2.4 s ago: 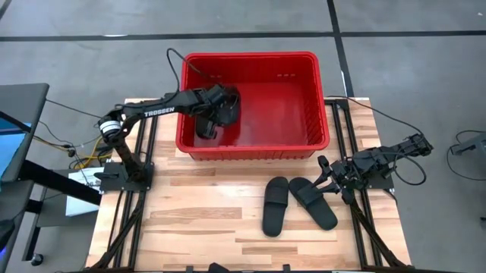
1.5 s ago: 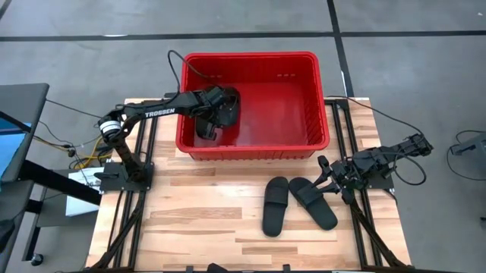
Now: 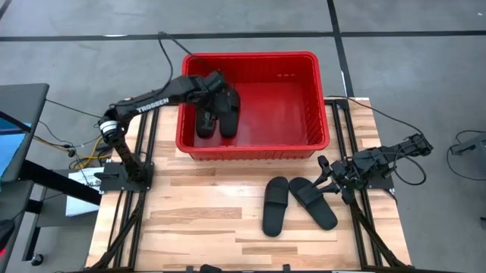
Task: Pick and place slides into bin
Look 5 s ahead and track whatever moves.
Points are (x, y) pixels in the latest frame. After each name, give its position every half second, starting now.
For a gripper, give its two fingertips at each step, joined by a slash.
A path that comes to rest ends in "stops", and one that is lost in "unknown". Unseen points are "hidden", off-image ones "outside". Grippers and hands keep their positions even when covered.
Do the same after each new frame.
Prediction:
robot's left gripper: (222, 110)/(220, 116) (221, 91)/(222, 97) (200, 83)/(201, 90) (194, 120)/(194, 126) (196, 144)/(195, 152) (197, 142)/(196, 148) (205, 143)/(204, 149) (207, 144)/(206, 149) (206, 156)/(204, 162) (206, 158)/(203, 164) (206, 165)/(203, 171)
robot's right gripper: (314, 193)/(311, 188) (314, 193)/(311, 188) (314, 193)/(311, 188) (314, 193)/(311, 188) (314, 193)/(311, 188) (314, 193)/(311, 188) (315, 192)/(312, 188) (322, 188)/(318, 185) (306, 197)/(304, 192) (287, 211)/(286, 205) (280, 227)/(281, 222)

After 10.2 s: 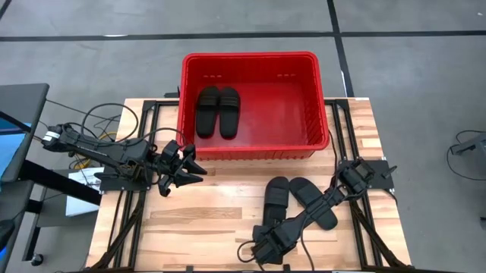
black slide sandal: (275, 206) (275, 205) (275, 202) (272, 205) (265, 190) (259, 176) (258, 128) (261, 96) (262, 90) (263, 90) (263, 96)
robot's left gripper: (207, 174)/(203, 179) (207, 174)/(203, 180) (207, 174)/(204, 180) (207, 174)/(204, 180) (207, 175)/(204, 180) (208, 175)/(204, 180) (209, 173)/(207, 178) (210, 167)/(209, 173) (211, 164)/(209, 170) stops
robot's right gripper: (271, 234)/(271, 234) (274, 233)/(274, 233) (275, 228)/(275, 228) (273, 231)/(273, 231) (276, 231)/(276, 231) (265, 204)/(265, 204) (261, 158)/(261, 158) (262, 123)/(262, 123) (264, 107)/(264, 107) (262, 109)/(262, 109) (262, 115)/(262, 115)

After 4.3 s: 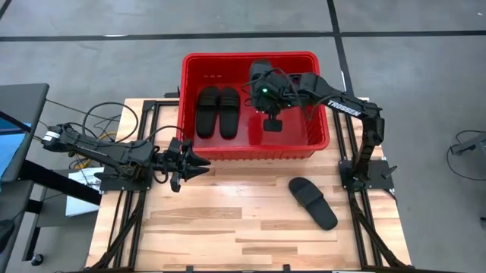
black slide sandal: (263, 86) (263, 95) (263, 99) (264, 103) (263, 105) (263, 107) (260, 110) stops
robot's right gripper: (262, 106)/(262, 106) (262, 114)/(262, 114) (261, 116)/(261, 116) (263, 120)/(263, 120) (264, 122)/(264, 122) (263, 123)/(263, 123) (262, 128)/(262, 128) (262, 129)/(261, 125) (264, 129)/(263, 120) (264, 125)/(264, 116) (260, 103)/(260, 93)

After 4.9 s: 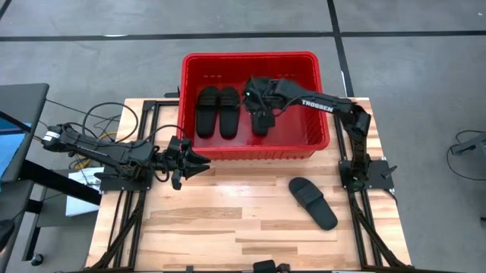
robot's right gripper: (260, 108)/(260, 99) (269, 79)/(269, 69) (294, 69)/(298, 60) (293, 95)/(295, 86) (287, 120)/(287, 111) (291, 156)/(289, 147) (324, 163)/(323, 155) (337, 189)/(336, 181) (333, 207)/(332, 200) (333, 223)/(330, 216) (326, 232)/(324, 225)

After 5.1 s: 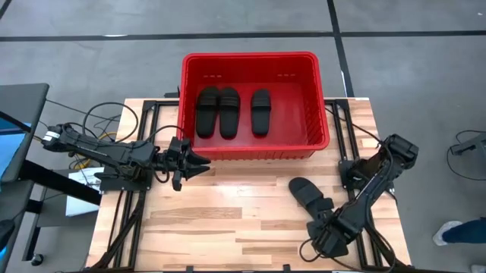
black slide sandal: (313, 203) (313, 203) (313, 203) (313, 203) (313, 203) (310, 204) (300, 205) (289, 202) (280, 190) (271, 170) (267, 155)
robot's right gripper: (327, 233)/(324, 226) (330, 236)/(328, 230) (329, 235)/(326, 228) (326, 233)/(324, 226) (323, 227)/(323, 227) (323, 228)/(322, 228) (313, 229)/(313, 229) (312, 227)/(312, 227) (305, 213)/(305, 213) (299, 195)/(299, 195) (286, 164)/(286, 164)

